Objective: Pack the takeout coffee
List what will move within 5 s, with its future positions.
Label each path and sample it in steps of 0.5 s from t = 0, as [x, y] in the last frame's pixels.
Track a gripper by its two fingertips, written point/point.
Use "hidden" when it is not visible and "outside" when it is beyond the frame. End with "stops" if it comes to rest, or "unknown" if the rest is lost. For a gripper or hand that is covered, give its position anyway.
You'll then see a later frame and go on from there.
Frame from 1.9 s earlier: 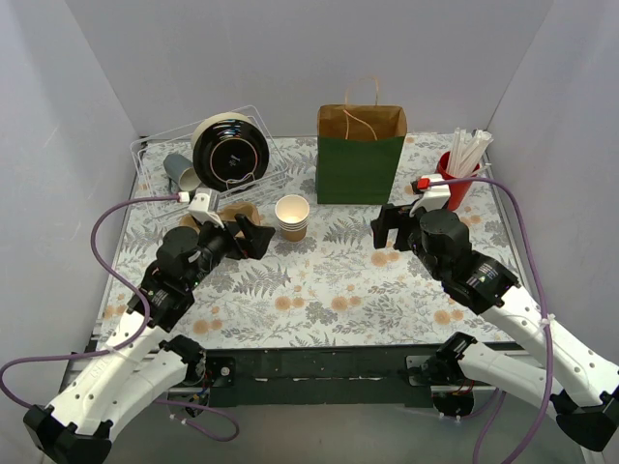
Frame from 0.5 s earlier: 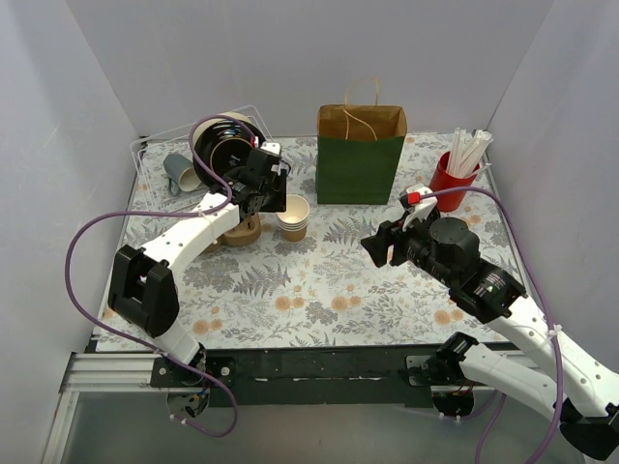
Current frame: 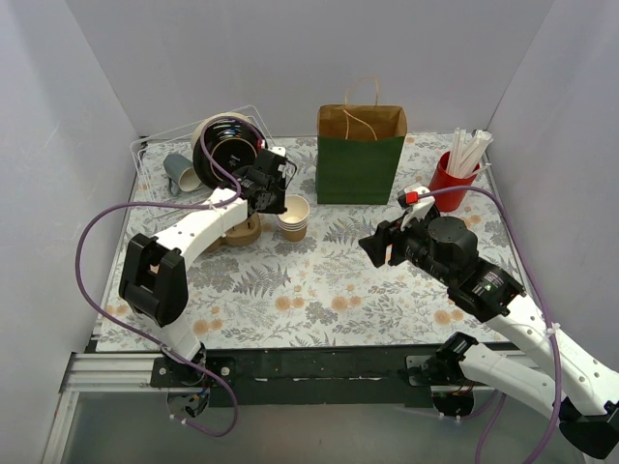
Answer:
brown paper cup: [292, 215] [288, 213] [288, 213] [288, 213] [288, 213] [292, 206] [293, 199] [301, 176] [309, 245] [310, 268] [314, 267]
stack of paper cups: [292, 220] [289, 218] [289, 218] [289, 218] [289, 218] [291, 214] [292, 212] stops
robot's left gripper: [274, 207]/[279, 207] [274, 202]/[283, 203] [273, 198]/[286, 199] [268, 196]/[278, 196] [270, 201]/[276, 201] [275, 199]/[277, 199] [277, 193]/[279, 193] [283, 168]/[285, 168] [290, 229]/[291, 230] [293, 262]/[295, 262] [296, 257]/[300, 258]
robot's right gripper: [359, 240]/[379, 229] [356, 241]/[376, 230] [354, 239]/[374, 228] [354, 241]/[373, 230] [354, 241]/[373, 230] [352, 244]/[370, 234] [341, 243]/[358, 234] [340, 243]/[357, 234] [366, 239]/[385, 231] [374, 239]/[394, 232] [375, 239]/[396, 234]

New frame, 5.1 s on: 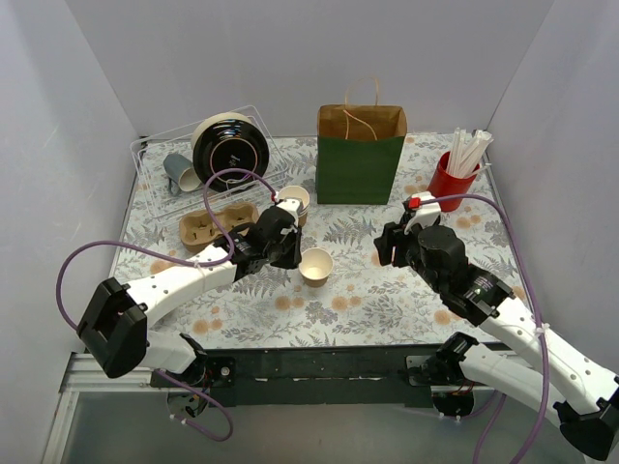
black plastic cup lid: [423, 215] [423, 215] [423, 215] [423, 215] [423, 215] [423, 213] [393, 215] [355, 218] [338, 240] [331, 258] [324, 274]
robot's left gripper: [295, 257]/[300, 258] [275, 230]/[309, 241] [266, 231]/[300, 243] [264, 230]/[298, 242] [263, 229]/[298, 242] [261, 229]/[296, 240] [261, 226]/[295, 240] [288, 211]/[307, 251] [310, 223]/[315, 266] [324, 241]/[320, 279] [324, 265]/[321, 280]
robot's right gripper: [376, 239]/[396, 234] [390, 219]/[409, 216] [407, 208]/[421, 206] [407, 213]/[418, 212] [411, 213]/[418, 212] [413, 213]/[413, 212] [410, 203]/[411, 203] [353, 222]/[354, 221] [334, 261]/[334, 261] [328, 277]/[328, 277] [328, 283]/[327, 282]

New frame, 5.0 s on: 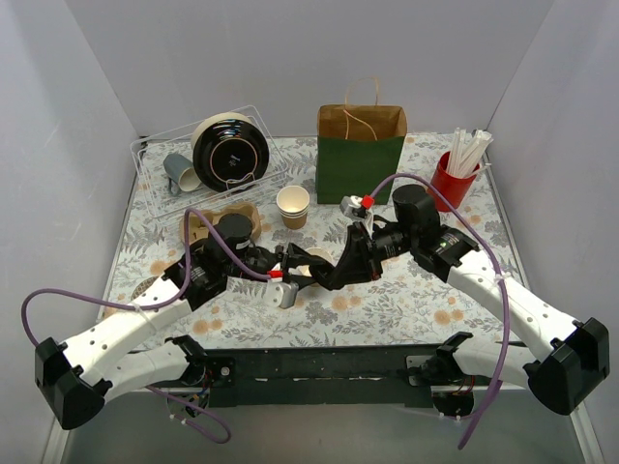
black plastic cup lid: [324, 274] [327, 276] [332, 260] [328, 257] [326, 257] [325, 258] [322, 253] [314, 244] [315, 256] stops
robot's left gripper: [325, 264]/[321, 279] [322, 269]/[320, 280] [319, 255]/[321, 265] [314, 255]/[318, 263] [314, 255]/[317, 262] [311, 250]/[319, 262] [283, 222]/[313, 236] [269, 244]/[298, 247] [277, 263]/[303, 264] stops
robot's right gripper: [327, 283]/[327, 282] [331, 278]/[330, 259] [340, 265]/[348, 238] [334, 254]/[346, 230] [330, 254]/[338, 235] [333, 252]/[335, 247] [331, 253]/[335, 249] [319, 241]/[323, 239] [319, 252]/[323, 250] stops

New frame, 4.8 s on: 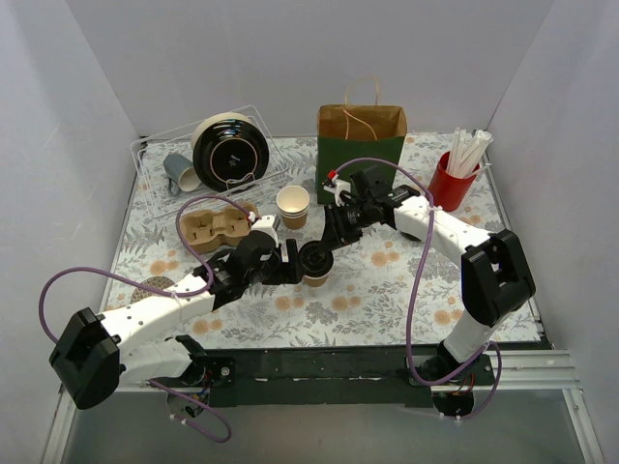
robot's left gripper: [278, 269]/[304, 269] [275, 263]/[302, 263] [274, 262]/[301, 262] [272, 256]/[300, 256] [273, 259]/[301, 258] [275, 260]/[302, 260] [276, 260]/[304, 259] [274, 259]/[302, 259] stops

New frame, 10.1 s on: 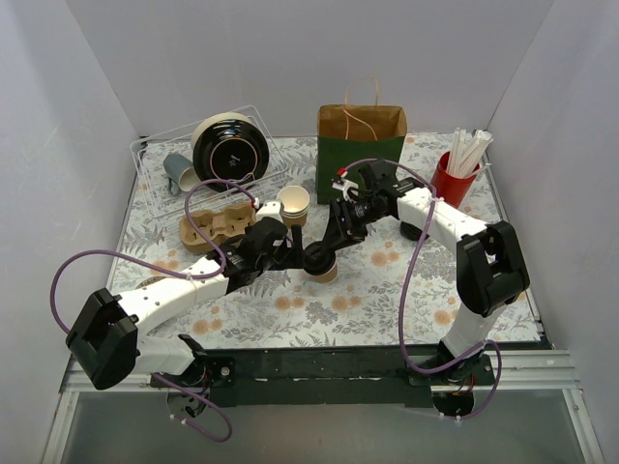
robot's left gripper: [273, 254]/[302, 254] [277, 255]/[306, 255] [281, 253]/[310, 254] [286, 252]/[314, 253] [289, 251]/[316, 252] [284, 252]/[313, 252] [299, 240]/[318, 242] [324, 247]/[326, 248] [324, 256]/[325, 256] stops
robot's right gripper: [321, 247]/[330, 248] [325, 243]/[334, 244] [329, 241]/[340, 241] [334, 251]/[343, 250] [335, 254]/[341, 254] [333, 257]/[342, 256] [341, 252]/[347, 252] [342, 259]/[348, 259] [339, 261]/[345, 261] [340, 265]/[340, 266] [344, 264]/[348, 264]

